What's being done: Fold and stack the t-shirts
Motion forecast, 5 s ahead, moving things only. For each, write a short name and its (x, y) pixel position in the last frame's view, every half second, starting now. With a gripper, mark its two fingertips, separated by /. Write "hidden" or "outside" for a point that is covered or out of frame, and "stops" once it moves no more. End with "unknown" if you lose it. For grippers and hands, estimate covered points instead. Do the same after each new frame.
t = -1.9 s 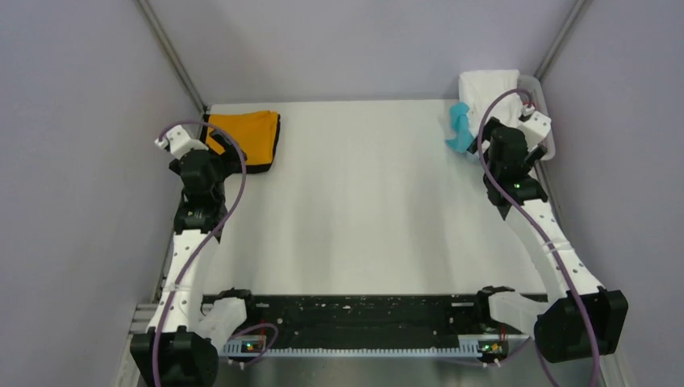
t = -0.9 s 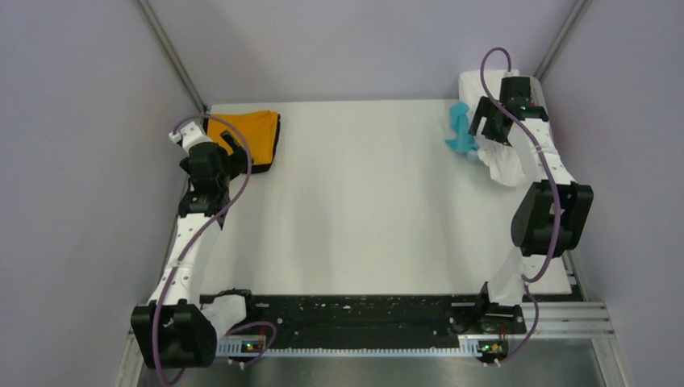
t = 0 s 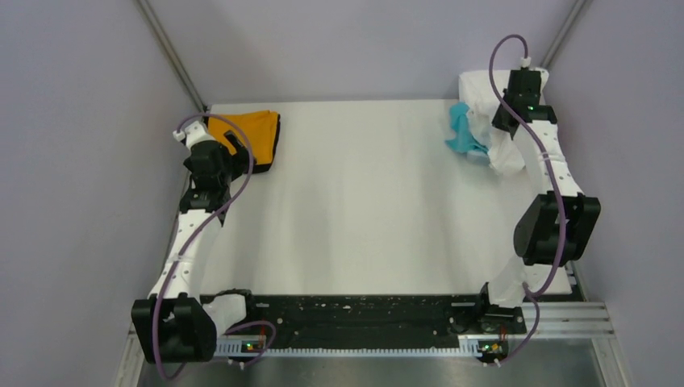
white t-shirt: (496, 115) (491, 79) (420, 88) (363, 133) (377, 173) (383, 190) (382, 190) (382, 190) (378, 187) (365, 109) (360, 114)
robot's left gripper: (222, 168)/(247, 151) (222, 167)/(247, 150) (220, 165)/(245, 147) (215, 174)/(240, 154) (231, 183)/(255, 164) (273, 161)/(295, 146) (296, 154)/(311, 146) (305, 150)/(305, 150) (298, 149)/(298, 149) (274, 74)/(274, 74) (257, 78)/(257, 78)
robot's right gripper: (503, 124)/(505, 124) (519, 40)/(521, 40) outside (353, 55)/(355, 54) (442, 153)/(450, 153) (441, 169)/(475, 173) (427, 185)/(455, 196) (422, 182)/(446, 196) (435, 182)/(435, 182) (438, 93)/(439, 93) (436, 86)/(437, 86)

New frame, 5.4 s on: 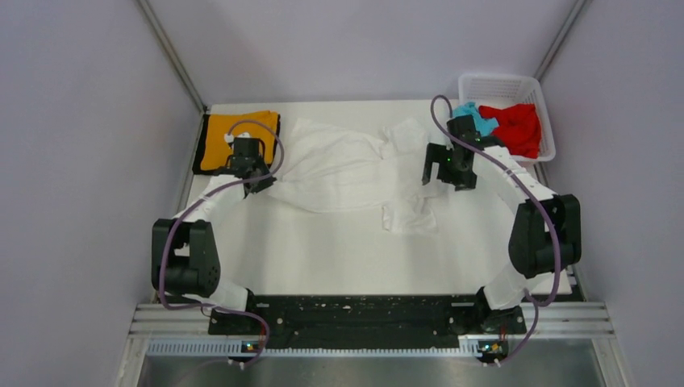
white t-shirt: (360, 171) (360, 172) (361, 173) (360, 168) (353, 143) (366, 134) (393, 176) (379, 225) (372, 239) (369, 236) (368, 229)
robot's left gripper: (269, 183)/(269, 183) (271, 189)/(271, 189) (272, 193)/(272, 193) (271, 191)/(271, 191) (239, 105)/(239, 105) (187, 83)/(187, 83) (167, 124)/(167, 124) (253, 127)/(253, 127) (283, 183)/(283, 183) (287, 161)/(287, 161) (277, 149)/(295, 130)
robot's right gripper: (424, 183)/(454, 188) (423, 216)/(448, 220) (420, 227)/(436, 229) (425, 218)/(426, 218) (458, 97)/(458, 97) (540, 16)/(541, 16) (664, 41)/(666, 41) (511, 67)/(512, 67) (456, 136)/(456, 136) (440, 125)/(440, 125) (422, 114)/(448, 120)

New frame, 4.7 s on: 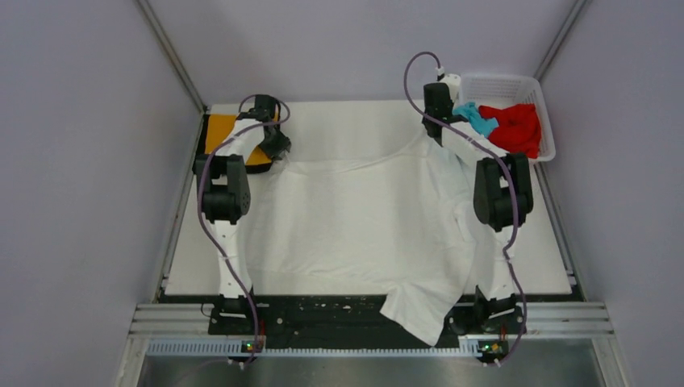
white t-shirt: (369, 230) (368, 229) (368, 229) (368, 228) (368, 226) (368, 226) (368, 226) (367, 225) (366, 216) stops
robot's left gripper: (280, 158)/(287, 152) (283, 151)/(304, 133) (295, 184)/(319, 170) (291, 201)/(316, 189) (289, 203)/(313, 191) (293, 178)/(318, 165) (285, 169)/(301, 161) (292, 161)/(292, 161) (280, 140)/(292, 127) (290, 141)/(311, 125) (293, 162)/(317, 151)
robot's right gripper: (434, 116)/(438, 117) (416, 136)/(444, 141) (404, 154)/(429, 162) (390, 140)/(411, 150) (382, 103)/(400, 114) (394, 132)/(419, 139) (396, 183)/(422, 188) (399, 183)/(425, 189) (401, 184)/(428, 190) (405, 184)/(433, 190) (414, 161)/(441, 168)

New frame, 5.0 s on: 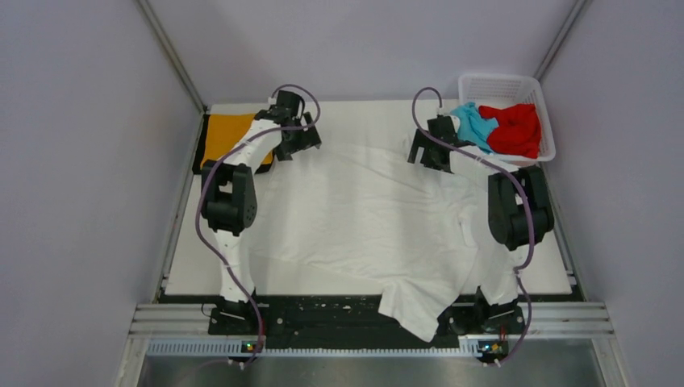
white t-shirt: (366, 216) (368, 207) (372, 188) (372, 188) (372, 188) (372, 188) (372, 188) (372, 188) (372, 188) (372, 189) (372, 196)
robot's left gripper: (292, 158)/(317, 147) (299, 164)/(322, 154) (298, 148)/(319, 135) (285, 158)/(311, 146) (256, 246)/(275, 231) (260, 236)/(268, 228) (259, 242)/(266, 235) (266, 231)/(266, 231) (265, 233)/(265, 233) (264, 236)/(264, 236) (260, 252)/(260, 252)
robot's right gripper: (413, 160)/(441, 166) (412, 149)/(439, 154) (408, 126)/(433, 130) (405, 133)/(434, 131) (409, 157)/(438, 157) (414, 159)/(444, 162) (420, 169)/(450, 172) (411, 205)/(438, 206) (423, 284)/(440, 283) (432, 285)/(434, 285) (438, 299)/(438, 299)

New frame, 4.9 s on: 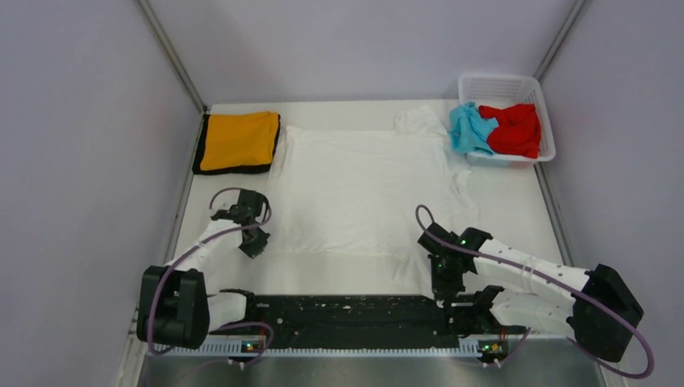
white t-shirt: (372, 196) (372, 193) (370, 182) (370, 176) (370, 174) (370, 174) (370, 176) (372, 197) (372, 223) (372, 235) (372, 236)
robot's left gripper: (260, 251)/(260, 251) (267, 233)/(267, 233) (266, 211)/(266, 211) (263, 197)/(263, 197) (265, 189)/(268, 185) (264, 185)/(284, 167) (285, 198)/(305, 182) (283, 228)/(304, 210) (279, 252)/(298, 231) (276, 265)/(294, 243) (264, 237)/(286, 215)
robot's right gripper: (437, 298)/(437, 298) (431, 248)/(432, 248) (434, 194)/(435, 195) (436, 172)/(437, 172) (434, 160)/(435, 160) (419, 164)/(448, 168) (406, 199)/(435, 204) (412, 226)/(442, 230) (412, 254)/(442, 259) (414, 259)/(444, 266) (411, 221)/(442, 227)

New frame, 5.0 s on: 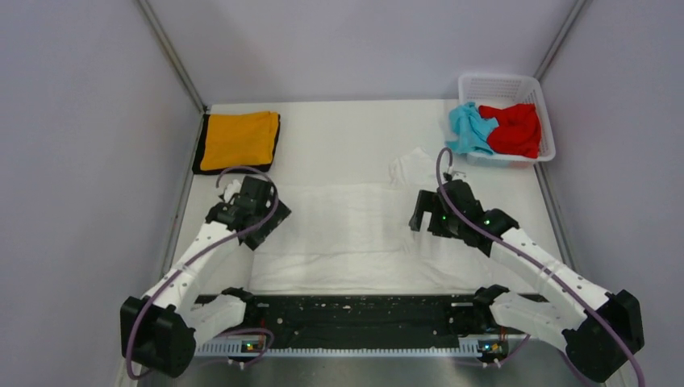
robot's left gripper: (264, 239)/(286, 216) (249, 206)/(271, 186) (250, 197)/(266, 182) (260, 194)/(270, 182) (263, 196)/(271, 187) (260, 189)/(268, 181) (264, 189)/(267, 186) (265, 193)/(265, 193) (264, 186)/(264, 186) (267, 190)/(267, 190) (269, 191)/(269, 191)
robot's right gripper: (411, 222)/(442, 228) (412, 208)/(444, 211) (408, 198)/(439, 201) (410, 198)/(441, 202) (412, 201)/(443, 205) (412, 204)/(442, 208) (411, 205)/(442, 209) (413, 203)/(444, 207) (405, 158)/(434, 162) (405, 151)/(429, 152) (412, 156)/(424, 157)

